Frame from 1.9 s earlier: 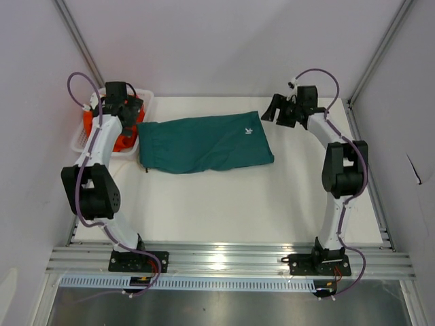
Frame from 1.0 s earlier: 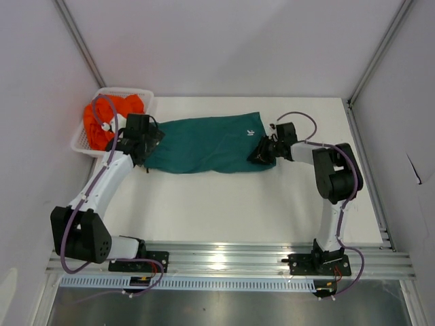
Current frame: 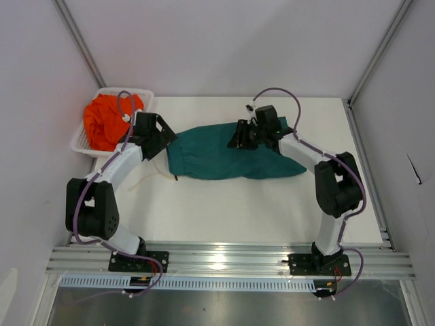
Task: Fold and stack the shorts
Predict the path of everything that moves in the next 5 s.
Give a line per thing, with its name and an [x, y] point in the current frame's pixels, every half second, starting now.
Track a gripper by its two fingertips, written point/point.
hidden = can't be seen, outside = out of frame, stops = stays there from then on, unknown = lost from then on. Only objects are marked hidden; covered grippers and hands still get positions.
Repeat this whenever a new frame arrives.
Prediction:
teal shorts: [236, 150] [236, 150] [238, 150] [244, 151] [247, 154] [251, 159] stops
robot's left gripper: [157, 152]/[174, 138] [164, 155]/[181, 144] [174, 149]/[190, 142] [180, 148]/[190, 145] [185, 164]/[197, 159] [178, 171]/[196, 162] [164, 182]/[179, 170] [155, 175]/[167, 163] [154, 177]/[167, 165] [162, 178]/[174, 166] [176, 172]/[191, 161]
robot's right gripper: [229, 146]/[236, 147] [218, 154]/[228, 155] [219, 156]/[227, 157] [219, 158]/[227, 158] [226, 168]/[234, 168] [225, 173]/[238, 169] [200, 185]/[218, 175] [190, 190]/[208, 178] [195, 186]/[207, 179] [191, 183]/[210, 172] [202, 167]/[222, 160]

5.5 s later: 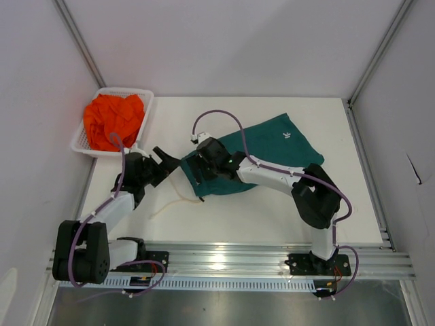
teal shorts: [252, 158] [252, 158] [252, 157] [252, 157] [252, 158] [253, 158] [252, 157] [253, 156] [251, 156] [247, 157] [228, 163]
robot's left gripper: [168, 173]/[181, 162] [175, 180]/[187, 169] [184, 181]/[196, 170] [185, 171]/[197, 160] [187, 167]/[198, 155] [193, 165]/[201, 155] [194, 171]/[200, 165] [199, 168]/[199, 168] [194, 161]/[194, 161] [190, 159]/[190, 159] [181, 146]/[181, 146]
robot's right gripper: [196, 177]/[213, 169] [212, 167]/[222, 165] [215, 166]/[217, 165] [216, 166]/[217, 166] [215, 166]/[217, 165] [215, 166]/[216, 165] [214, 166]/[216, 165] [215, 166]/[218, 165] [240, 163]/[243, 163] [244, 174]/[244, 174] [210, 188]/[210, 188]

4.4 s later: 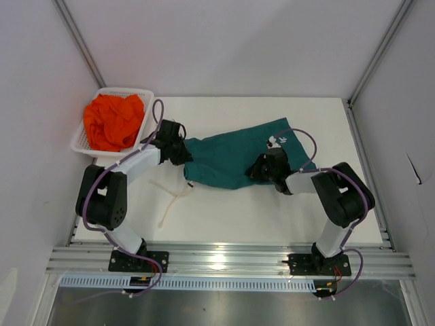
teal shorts: [249, 156] [229, 163] [218, 163] [216, 163] [215, 163] [216, 162] [216, 162] [214, 162] [202, 169] [197, 176] [200, 177]
robot's left gripper: [191, 160]/[191, 160] [183, 145]/[183, 145] [174, 139]/[174, 139] [172, 142]/[172, 142] [170, 138]/[170, 138] [173, 137]/[173, 137] [173, 137]/[173, 137] [172, 136]/[172, 136] [163, 136]/[163, 136] [177, 143]/[177, 143] [200, 160]/[200, 160]
robot's right gripper: [246, 172]/[246, 172] [211, 188]/[211, 188] [215, 165]/[215, 165] [212, 151]/[212, 151] [229, 149]/[229, 149] [257, 155]/[261, 156] [260, 164]/[270, 166] [261, 163]/[268, 164] [238, 172]/[244, 172] [222, 180]/[228, 180] [225, 178]/[232, 179]

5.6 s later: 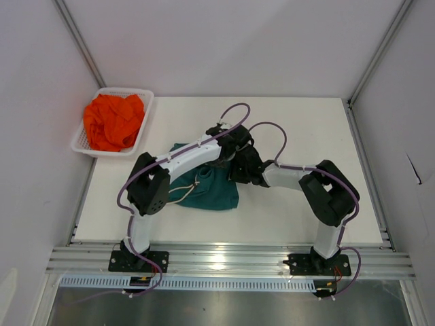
robot's left gripper: [210, 165]/[210, 165] [218, 166]/[218, 166] [215, 159]/[237, 162] [214, 140]/[237, 141] [199, 155]/[222, 157] [211, 165]/[233, 169] [209, 170]/[225, 173] [211, 180]/[217, 182] [210, 182]/[213, 182] [210, 181]/[212, 181] [207, 175]/[208, 175]
robot's right gripper: [228, 177]/[234, 178] [230, 176]/[236, 177] [239, 176]/[247, 178] [249, 180]/[261, 183] [243, 160]/[254, 163] [235, 160]/[245, 162] [238, 158]/[239, 158] [233, 156]/[238, 158] [231, 159]/[236, 161] [234, 165]/[234, 165] [229, 155]/[229, 155]

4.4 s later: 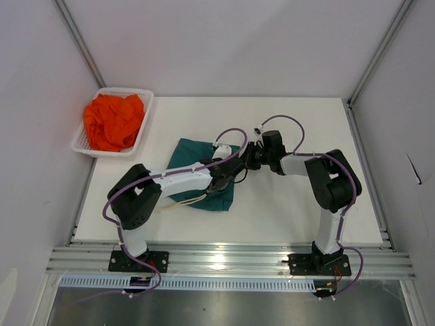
teal shorts: [201, 175] [199, 174] [199, 173] [199, 171] [200, 167] [200, 164] [200, 164] [200, 164] [202, 159] [204, 156] [212, 156]
robot's left gripper: [210, 181]/[212, 181] [207, 175]/[208, 175] [208, 175]/[209, 175] [213, 179]/[221, 183] [213, 170]/[235, 178] [176, 162]/[199, 160] [165, 175]/[186, 167] [160, 183]/[180, 175] [164, 187]/[182, 178] [173, 183]/[188, 176] [196, 192]/[211, 186]
robot's right gripper: [234, 165]/[234, 165] [229, 156]/[229, 156] [221, 149]/[221, 149] [223, 156]/[223, 156] [224, 144]/[228, 146] [228, 131]/[242, 136] [223, 140]/[224, 140] [218, 154]/[218, 154] [218, 145]/[218, 145] [216, 141]/[220, 143] [223, 127]/[237, 131]

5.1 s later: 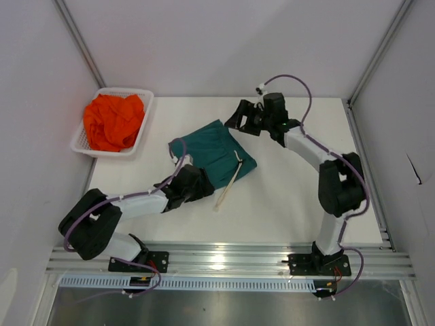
teal shorts: [213, 156] [213, 156] [213, 156] [213, 156] [213, 156] [224, 160] [263, 170] [288, 177] [288, 177] [289, 179] [299, 194]
robot's left gripper: [198, 193]/[213, 188] [240, 194]/[258, 194] [187, 174]/[206, 167] [166, 180]/[186, 173] [163, 180]/[184, 174] [162, 181]/[183, 175] [166, 182]/[186, 176] stops
robot's right gripper: [226, 125]/[240, 129] [257, 129]/[273, 135] [229, 172]/[246, 179] [217, 174]/[229, 186] [218, 174]/[225, 182] [244, 179]/[244, 179] [300, 165]/[320, 179] [265, 142]/[286, 146] [246, 146]/[266, 143] [252, 156]/[270, 148] [263, 178]/[279, 165]

